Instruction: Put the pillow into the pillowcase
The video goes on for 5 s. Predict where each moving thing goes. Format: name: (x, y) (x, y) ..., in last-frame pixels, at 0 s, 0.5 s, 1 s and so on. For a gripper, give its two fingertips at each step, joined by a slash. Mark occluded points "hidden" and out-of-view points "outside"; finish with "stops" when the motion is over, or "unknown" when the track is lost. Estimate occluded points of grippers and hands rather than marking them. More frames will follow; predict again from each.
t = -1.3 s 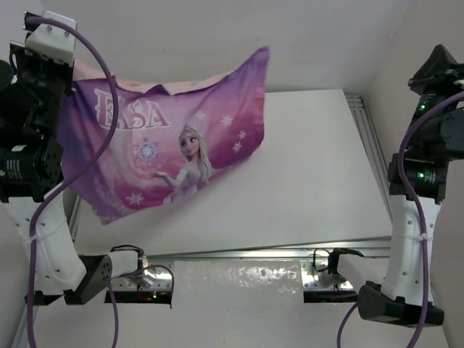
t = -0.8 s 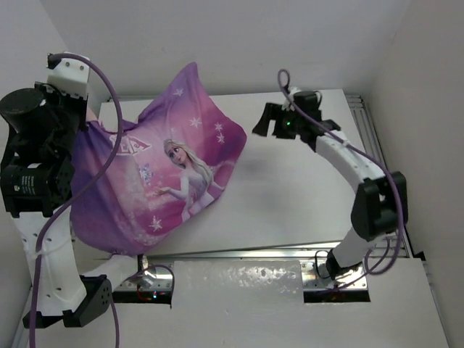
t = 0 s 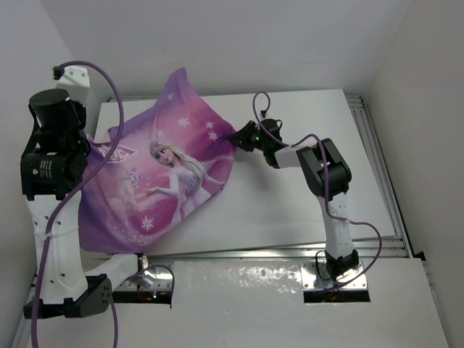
pillow in purple Elsa pillowcase: (156, 167) (163, 154) (226, 109) (226, 129) (219, 144) (216, 151) (215, 152) (201, 149) (160, 137) (165, 132) (165, 157)
robot's left gripper: (56, 117)/(59, 118) (44, 107)/(46, 107) (95, 148)/(97, 149) (92, 180)/(94, 181) (94, 225)/(117, 241) (95, 155)/(123, 165) (165, 138)/(186, 142) (171, 158)/(172, 159) (123, 88)/(125, 88) (124, 97)/(125, 98) (117, 106)/(119, 107)
robot's right gripper: (228, 139)/(230, 141) (249, 109)/(250, 109) (310, 30)/(311, 30) (304, 2)/(306, 2) (238, 64)/(256, 72) (281, 90)/(303, 96) (240, 134)/(258, 137) (223, 143)/(224, 144) (203, 88)/(204, 88) (203, 71)/(204, 71) (195, 93)/(196, 93)

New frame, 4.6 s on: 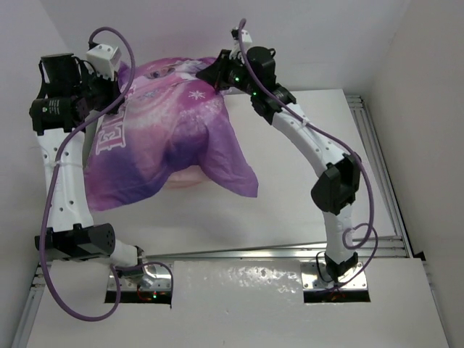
pillow in purple Elsa pillowcase: (167, 130) (164, 165) (172, 178) stops
robot's left gripper: (121, 97)/(123, 98) (122, 124)/(124, 124) (92, 146)/(119, 153) (57, 138)/(90, 142) (123, 96)/(132, 97) (127, 83)/(137, 82) (88, 95)/(101, 88) (53, 92)/(79, 90) (59, 156)/(95, 154) (58, 185)/(97, 180) (72, 180)/(107, 175)
robot's right gripper: (200, 73)/(200, 73) (200, 110)/(200, 110) (205, 150)/(218, 148) (276, 79)/(302, 80) (263, 117)/(284, 119) (263, 118)/(284, 120) (259, 93)/(283, 95) (269, 107)/(295, 107) (305, 134)/(334, 137) (303, 141)/(331, 145) (311, 145)/(341, 148)

